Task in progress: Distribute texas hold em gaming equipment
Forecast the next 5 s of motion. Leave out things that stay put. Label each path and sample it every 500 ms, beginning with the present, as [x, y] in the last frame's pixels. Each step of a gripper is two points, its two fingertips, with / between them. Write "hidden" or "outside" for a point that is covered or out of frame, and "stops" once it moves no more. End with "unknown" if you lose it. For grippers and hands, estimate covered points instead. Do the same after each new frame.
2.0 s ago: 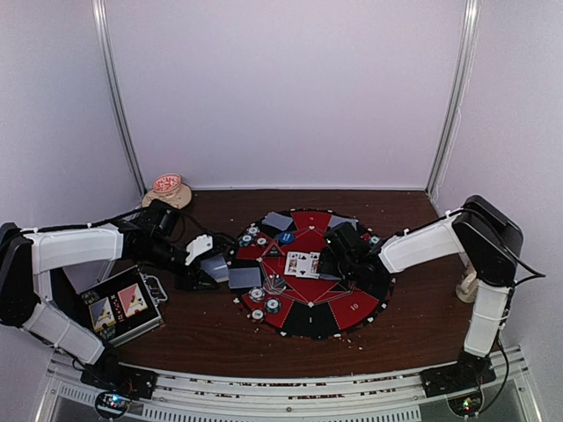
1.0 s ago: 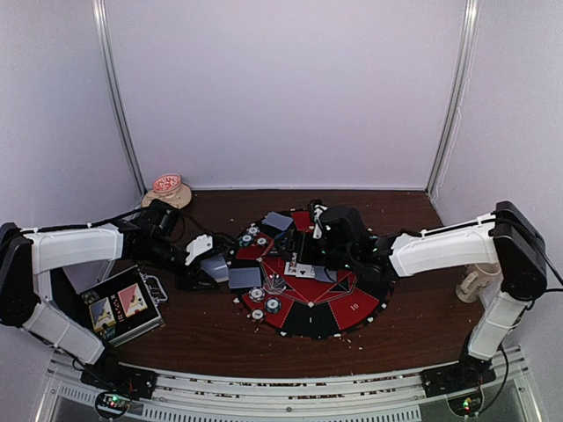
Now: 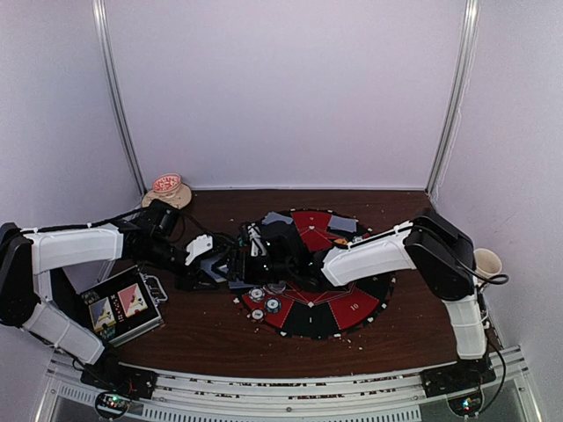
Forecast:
blue-backed playing card: [213, 265] [213, 265] [214, 265] [215, 265] [219, 266] [237, 267] [254, 268] [291, 266] [340, 261] [356, 264] [352, 268]
robot's right gripper: [213, 269]/[230, 273] [210, 270]/[226, 274] [217, 267]/[231, 270] [220, 255]/[230, 258] [222, 257]/[227, 258] [225, 259]/[225, 259] [248, 263]/[248, 263] [299, 264]/[299, 264] [350, 266]/[350, 266] [366, 268]/[366, 268] [363, 272]/[363, 273]

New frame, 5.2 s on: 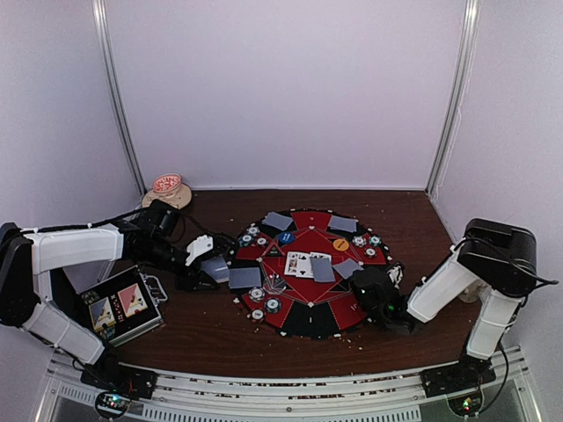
robot's right gripper: [356, 273]/[357, 274] [352, 267]/[355, 276] [350, 274]/[356, 288] [299, 246]/[328, 252] [307, 267]/[325, 264] [309, 267]/[324, 264] [317, 268]/[330, 266] [320, 266]/[335, 264] [318, 249]/[343, 247] [328, 247]/[355, 245] [249, 267]/[268, 269]

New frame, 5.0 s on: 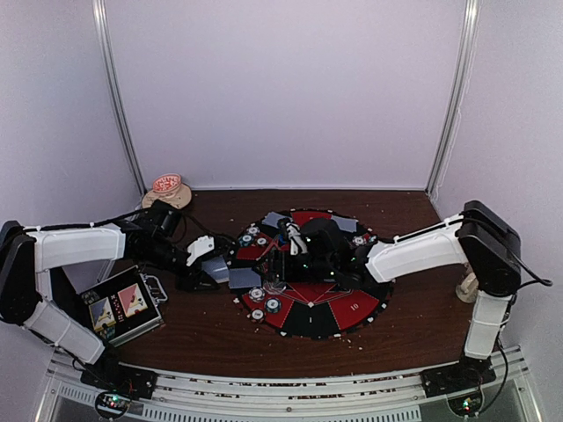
deck of blue-backed cards: [214, 268] [214, 268] [214, 268] [214, 269] [214, 272] [237, 271] [294, 275] [341, 302] [359, 317] [364, 319] [366, 320]
robot's left gripper: [217, 273]/[218, 287] [217, 272]/[219, 287] [217, 272]/[218, 286] [217, 272]/[218, 286] [215, 268]/[217, 291] [215, 257]/[217, 289] [214, 256]/[217, 287] [213, 256]/[217, 287] [213, 255]/[216, 287] [213, 255]/[216, 287] [202, 245]/[210, 274]
robot's right gripper: [254, 267]/[274, 268] [223, 266]/[236, 272] [215, 268]/[225, 275] [211, 270]/[217, 274] [213, 272]/[214, 273] [233, 272]/[234, 273] [310, 270]/[310, 271] [348, 305]/[349, 305] [363, 314]/[364, 315] [377, 314]/[393, 319] [380, 262]/[413, 272]

